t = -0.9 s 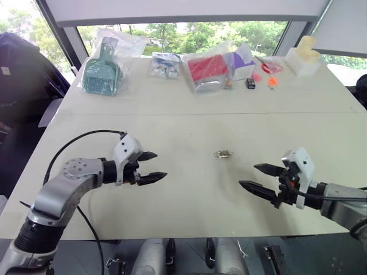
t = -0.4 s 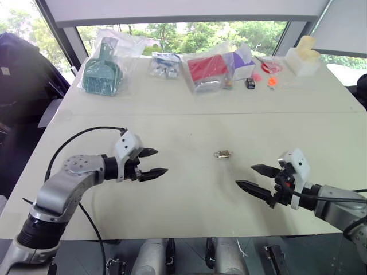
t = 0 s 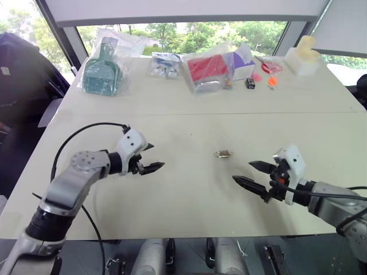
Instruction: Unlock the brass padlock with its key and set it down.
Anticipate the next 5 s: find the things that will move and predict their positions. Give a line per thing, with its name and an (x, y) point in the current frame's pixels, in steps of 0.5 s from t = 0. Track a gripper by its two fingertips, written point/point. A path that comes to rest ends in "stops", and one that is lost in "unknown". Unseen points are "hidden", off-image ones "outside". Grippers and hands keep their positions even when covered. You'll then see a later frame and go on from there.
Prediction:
brass padlock: (222, 154) (225, 155) (227, 155) (225, 155) (222, 136) (226, 128) (228, 125) (226, 120) (226, 119) (229, 120) (231, 122)
small metal key: (231, 154) (234, 154) (236, 155) (234, 156) (232, 137) (236, 128) (239, 124) (237, 118) (236, 116) (240, 119) (243, 121)
left gripper: (154, 146)/(165, 163) (204, 137)/(209, 156) (226, 144)/(230, 162) (229, 151)/(232, 161) (228, 134)/(230, 142) (232, 124)/(234, 134) (235, 121)/(236, 131) (234, 113)/(235, 124) (234, 111)/(233, 123) (238, 113)/(237, 126) (242, 115)/(240, 129)
right gripper: (248, 163)/(232, 176) (261, 163)/(243, 173) (265, 161)/(243, 170) (263, 155)/(241, 164) (244, 133)/(240, 139) (239, 124)/(239, 128) (238, 123)/(236, 124) (237, 116)/(235, 117) (236, 113)/(234, 114) (235, 115)/(233, 117) (235, 117)/(232, 121)

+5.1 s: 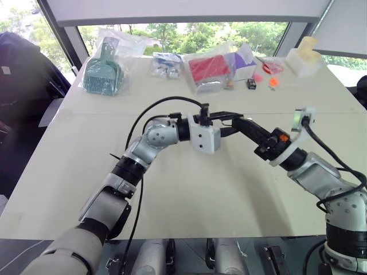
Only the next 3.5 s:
brass padlock: (232, 122) (231, 128) (232, 128) (231, 127) (227, 127) (224, 128) (217, 139) (215, 148)
small metal key: (244, 122) (244, 128) (245, 129) (243, 127) (239, 129) (235, 131) (227, 142) (224, 150)
left gripper: (243, 115)/(240, 129) (243, 106)/(238, 136) (214, 104)/(221, 131) (217, 105)/(225, 131) (216, 103)/(222, 129) (215, 101)/(220, 127) (195, 122)/(201, 145) (183, 133)/(192, 155)
right gripper: (235, 117)/(232, 121) (232, 125)/(230, 129) (233, 125)/(233, 128) (232, 124)/(231, 127) (229, 126)/(228, 129) (225, 128)/(224, 131) (219, 139)/(218, 142) (214, 146)/(214, 148)

